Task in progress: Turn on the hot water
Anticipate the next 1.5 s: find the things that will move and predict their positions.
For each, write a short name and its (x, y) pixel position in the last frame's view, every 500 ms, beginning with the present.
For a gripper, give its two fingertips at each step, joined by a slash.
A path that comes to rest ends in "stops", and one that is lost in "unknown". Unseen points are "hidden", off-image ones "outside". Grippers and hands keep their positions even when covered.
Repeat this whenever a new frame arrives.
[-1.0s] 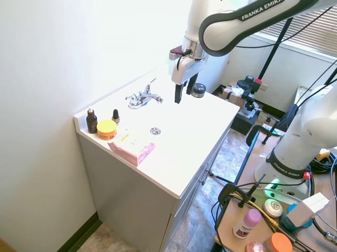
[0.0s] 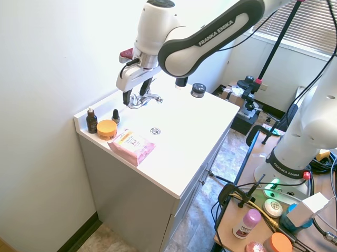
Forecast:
robot gripper: (127, 106)/(142, 97) (108, 104)/(124, 95) (112, 109)/(127, 100) (122, 109)/(138, 101)

